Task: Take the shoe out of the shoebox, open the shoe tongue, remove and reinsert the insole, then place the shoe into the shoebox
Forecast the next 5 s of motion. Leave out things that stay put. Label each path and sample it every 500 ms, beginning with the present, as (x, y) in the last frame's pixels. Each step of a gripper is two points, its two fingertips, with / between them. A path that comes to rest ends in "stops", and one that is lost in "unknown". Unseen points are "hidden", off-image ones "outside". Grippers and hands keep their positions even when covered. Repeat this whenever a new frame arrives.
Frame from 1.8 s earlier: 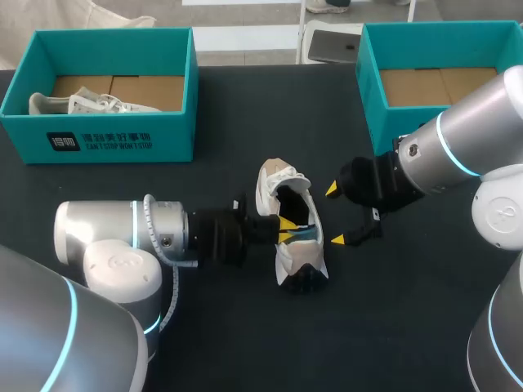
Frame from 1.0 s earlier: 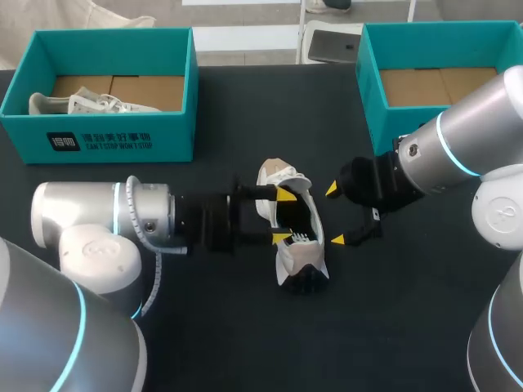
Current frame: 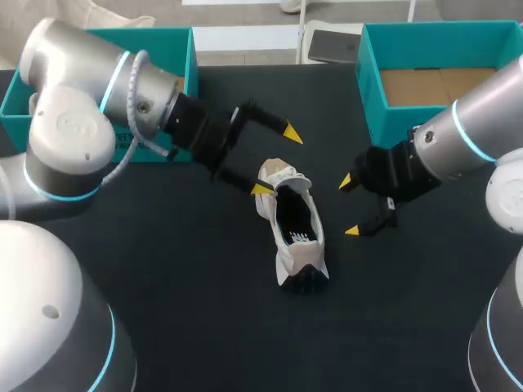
robot's left gripper: (299, 147)/(275, 191) (306, 149)/(268, 184) (294, 152)/(259, 171) (281, 180)/(276, 181) (281, 182)/(280, 182) (294, 206)/(293, 206) (294, 215)/(293, 215) (296, 243)/(295, 243) (303, 248)/(302, 248) (303, 261)/(302, 261) (303, 230)/(303, 231)
robot's right gripper: (349, 236)/(343, 196) (391, 203)/(382, 162) (419, 176)/(408, 134) stops

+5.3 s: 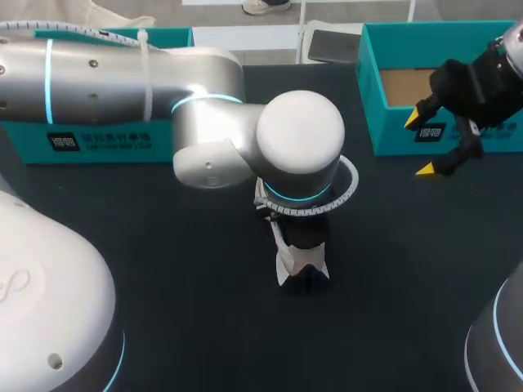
robot's left gripper: (295, 219)/(291, 221) (307, 216)/(271, 223) (312, 214)/(270, 224) (309, 186)/(266, 197) (294, 191)/(276, 195) (292, 209)/(282, 212) (289, 189)/(259, 209) (285, 208)/(258, 244) (273, 216)/(268, 258) (290, 236)/(302, 275) (305, 246)/(312, 285)

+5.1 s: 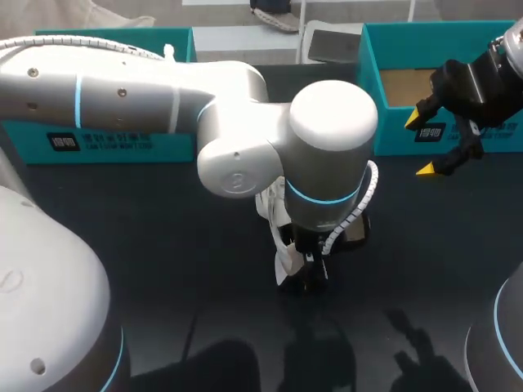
white and beige sneaker: (292, 225) (286, 218) (282, 189) (269, 131) (255, 102) (233, 87) (167, 57) (114, 38) (87, 21) (63, 8) (30, 5)
robot's left gripper: (304, 252)/(311, 288) (302, 277)/(304, 287) (282, 249)/(282, 255) (260, 165)/(260, 170) (254, 151)/(253, 157) (225, 128)/(223, 133) (147, 92)/(144, 96) (70, 59)/(66, 62) (61, 55)/(56, 57) (22, 20)/(16, 22) outside

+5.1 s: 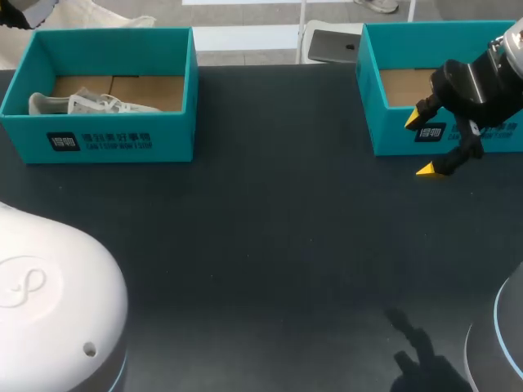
white and beige sneaker: (23, 4) (32, 4) (43, 3) (53, 3) (65, 5) (77, 19) (89, 32) (101, 46) (109, 62) (112, 70) (113, 76)
robot's left gripper: (0, 8)/outside (19, 7)/(16, 10) (17, 7)/(13, 9) outside outside outside (18, 12)/(10, 11) (37, 45)/(30, 44) (46, 60)/(39, 59) (59, 75)/(52, 74) (56, 79)/(50, 78)

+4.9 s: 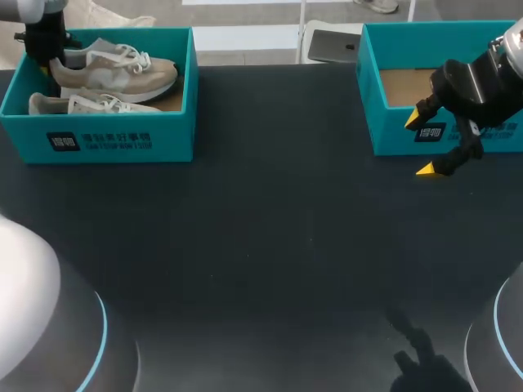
white sneaker with black logo: (95, 113) (95, 113) (95, 113) (95, 113) (95, 113) (95, 113) (95, 113) (93, 110) (90, 105) (84, 95) (62, 53)
robot's left gripper: (57, 78)/(50, 77) (69, 81)/(44, 78) (76, 56)/(40, 53) (73, 48)/(34, 47) (68, 66)/(27, 65) (46, 81)/(25, 81) (55, 105)/(21, 103) (57, 123)/(28, 121) (37, 124)/(31, 123) (19, 98)/(13, 97) outside

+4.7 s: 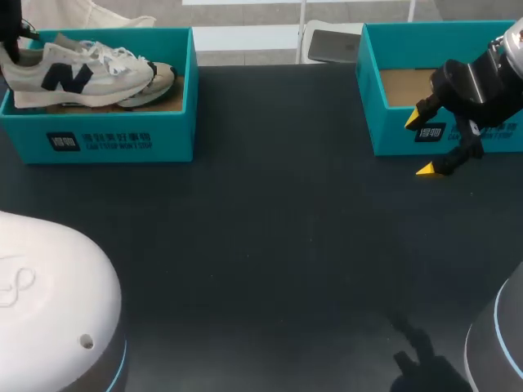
white sneaker with black logo: (76, 75) (51, 33) (49, 33) (86, 56) (120, 72) (132, 80) (160, 102) (207, 136) (254, 171) (267, 200) (271, 228)
robot's left gripper: (7, 76)/(0, 75) outside outside (4, 60)/outside (38, 78)/(30, 77) (47, 85)/(38, 84) (58, 101)/(50, 99) (94, 144)/(85, 143) (154, 183)/(146, 182) (192, 200)/(184, 199) (194, 227)/(187, 226)

